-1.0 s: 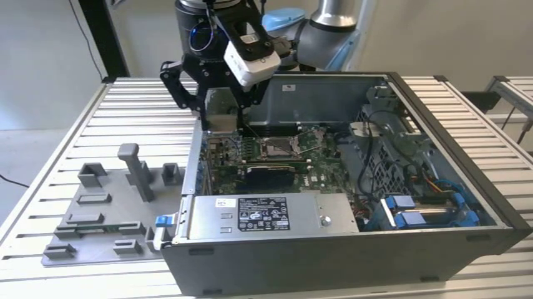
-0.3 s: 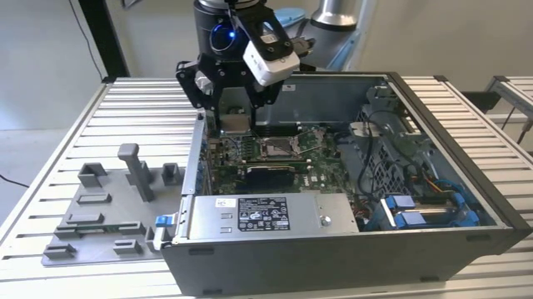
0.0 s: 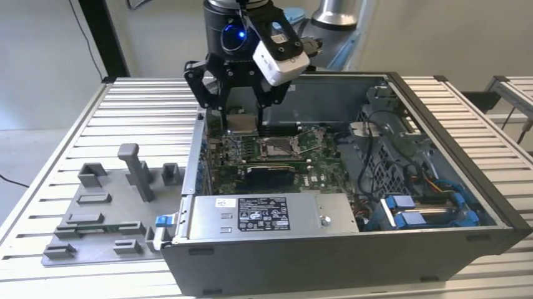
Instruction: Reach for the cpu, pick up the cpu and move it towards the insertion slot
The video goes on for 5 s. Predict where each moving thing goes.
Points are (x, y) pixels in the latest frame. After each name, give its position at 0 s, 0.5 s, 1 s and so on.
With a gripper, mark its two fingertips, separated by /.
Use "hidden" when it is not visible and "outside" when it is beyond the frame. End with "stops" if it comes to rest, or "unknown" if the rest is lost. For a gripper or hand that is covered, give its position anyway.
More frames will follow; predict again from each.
square silver CPU: (242, 124) (253, 123) (268, 122) (281, 121) (283, 120) (285, 119) (288, 118) (290, 116) (289, 113) (288, 109) (286, 105)
black robot gripper: (225, 131)/(259, 128) (236, 131)/(271, 127) (252, 130)/(285, 126) (264, 129)/(297, 125) (267, 127)/(300, 125) (269, 126)/(302, 124) (272, 125)/(305, 123) (274, 123)/(306, 121) (273, 119)/(305, 117) (272, 115)/(303, 113) (271, 110)/(302, 109)

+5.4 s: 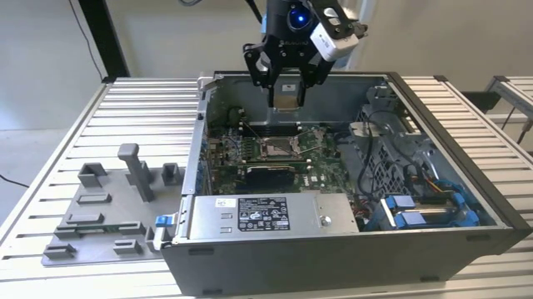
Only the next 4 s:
square silver CPU: (286, 102) (285, 98) (284, 94) (283, 91) (281, 87) (281, 83) stops
black robot gripper: (271, 107)/(301, 106) (270, 104)/(299, 103) (269, 100)/(298, 99) (269, 96)/(297, 95) (268, 92)/(296, 92) (267, 89)/(294, 88) (267, 86)/(294, 86) stops

